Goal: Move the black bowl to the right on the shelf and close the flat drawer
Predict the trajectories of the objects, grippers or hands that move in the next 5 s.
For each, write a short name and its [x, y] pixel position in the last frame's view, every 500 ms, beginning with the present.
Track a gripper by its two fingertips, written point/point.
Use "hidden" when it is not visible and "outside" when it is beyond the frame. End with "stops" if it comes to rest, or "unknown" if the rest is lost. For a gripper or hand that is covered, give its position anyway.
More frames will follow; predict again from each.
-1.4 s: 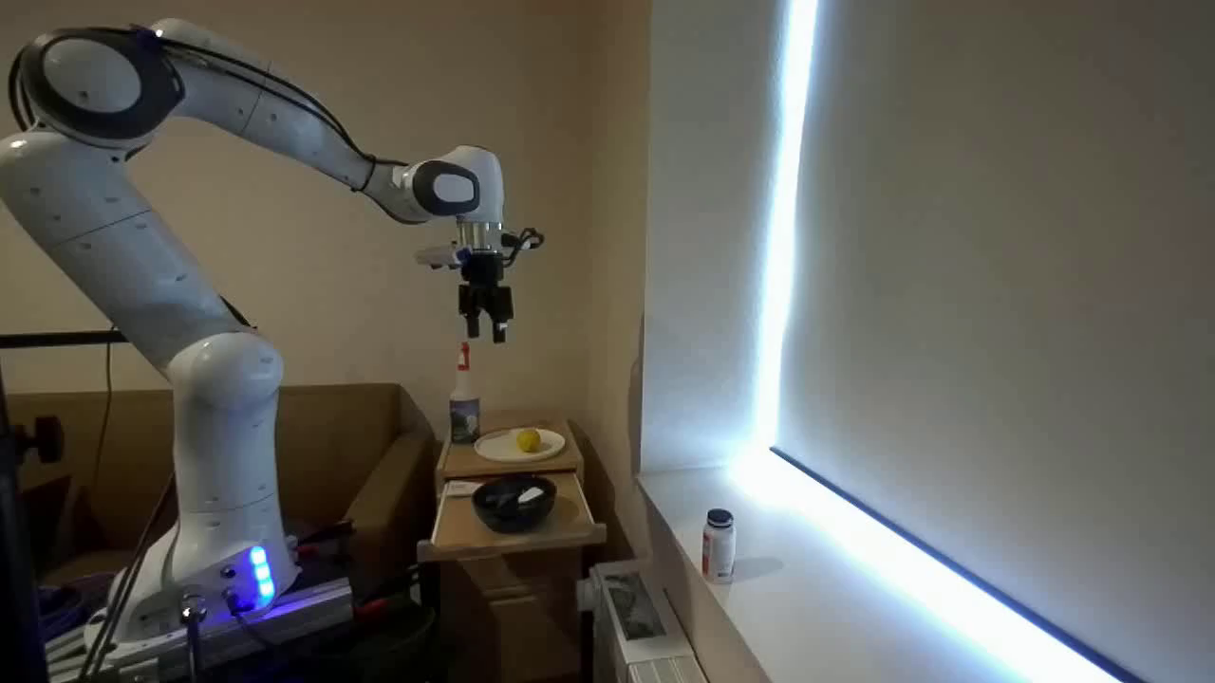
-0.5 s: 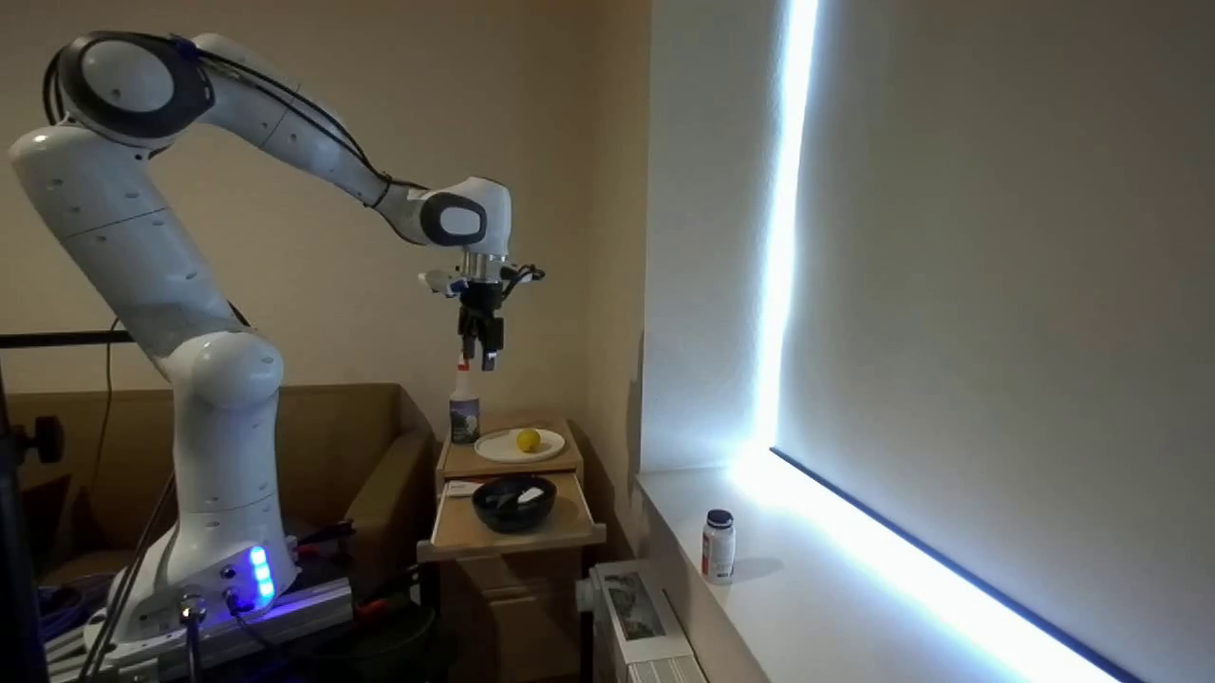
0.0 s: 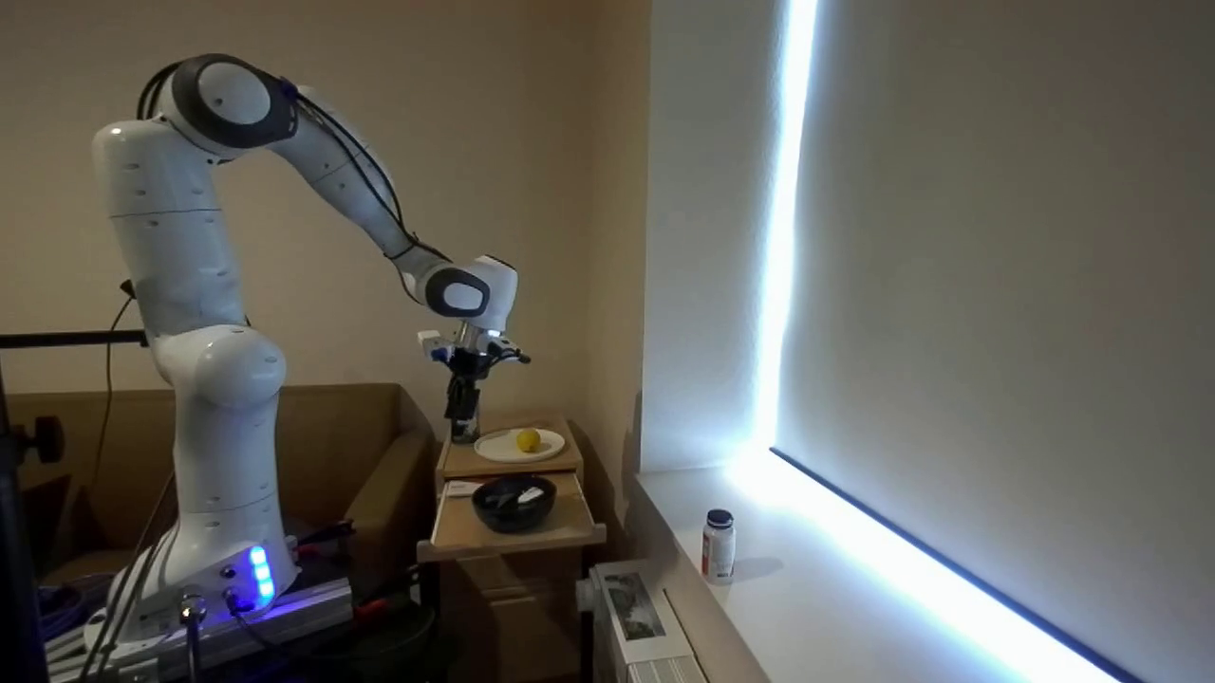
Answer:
black bowl: [514, 503] [514, 503] [514, 503] [514, 503] [514, 503] [514, 503] [514, 503] [517, 501] [524, 499] [555, 483] [587, 466]
gripper: [459, 435]/[451, 419] [459, 442]/[455, 426] [467, 489]/[478, 473] [467, 493]/[479, 478] [477, 512]/[492, 495] [479, 523]/[495, 506] [482, 524]/[492, 514] [491, 522]/[494, 519] [506, 509]/[508, 507] [516, 511]/[518, 509] [542, 503]/[545, 501]

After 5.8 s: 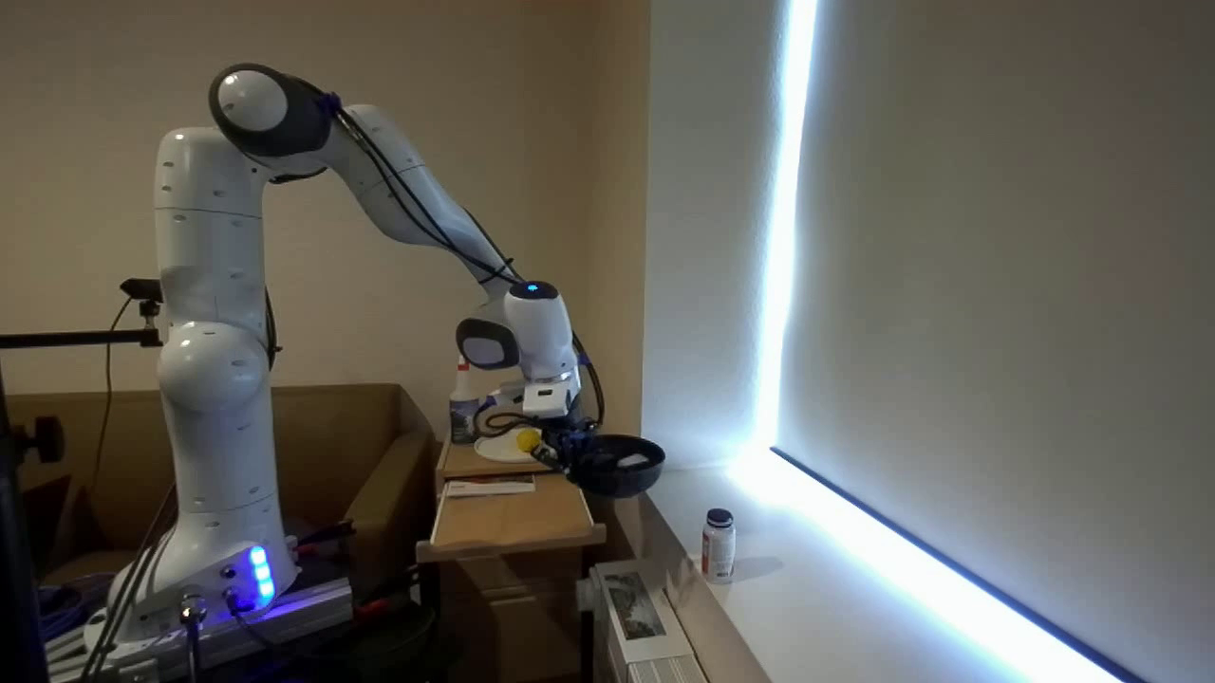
black bowl: [615, 465] [683, 467] [680, 497] [697, 501] stops
gripper: [573, 481]/[577, 478] [639, 476]/[643, 474] [633, 500]/[637, 499] [652, 505]/[656, 503] [652, 509]/[665, 505] [633, 495]/[670, 489] [581, 467]/[626, 465] [524, 507]/[566, 511] [525, 525]/[567, 532] [511, 568]/[553, 572] [497, 569]/[537, 572]

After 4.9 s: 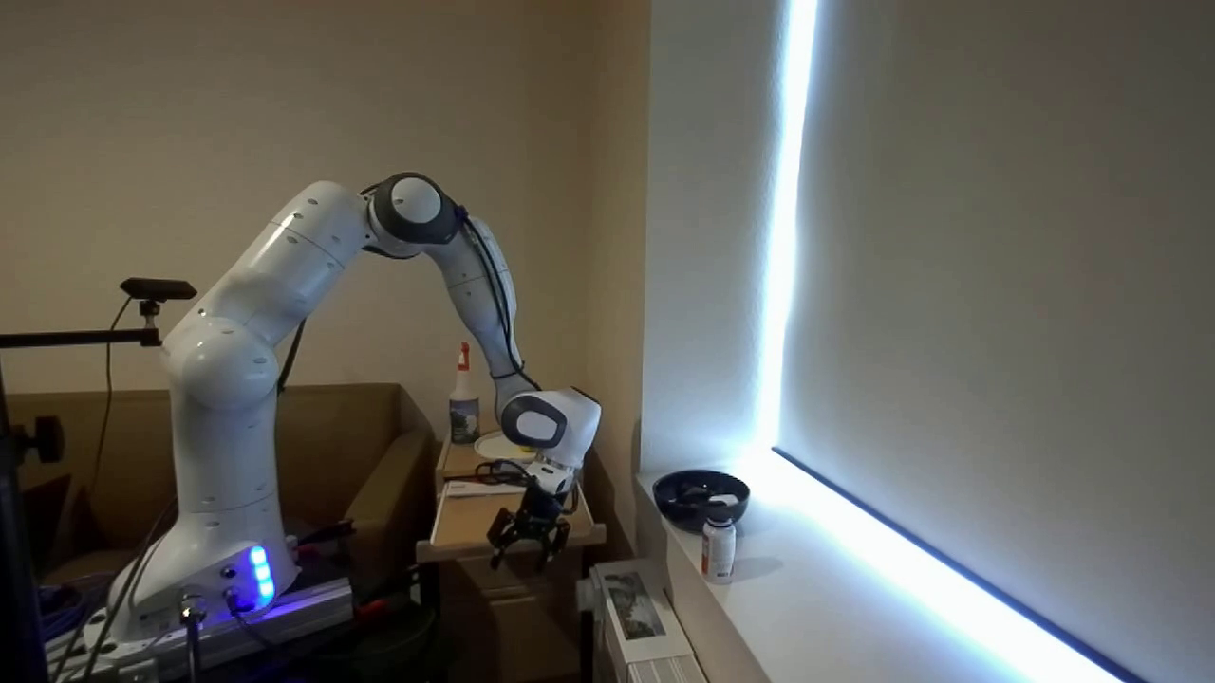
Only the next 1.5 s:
flat wooden drawer: [511, 514] [510, 504] [509, 493] [509, 484]
gripper: [497, 569]/[537, 572] [496, 564]/[536, 570] [502, 552]/[540, 555] [493, 517]/[527, 515]

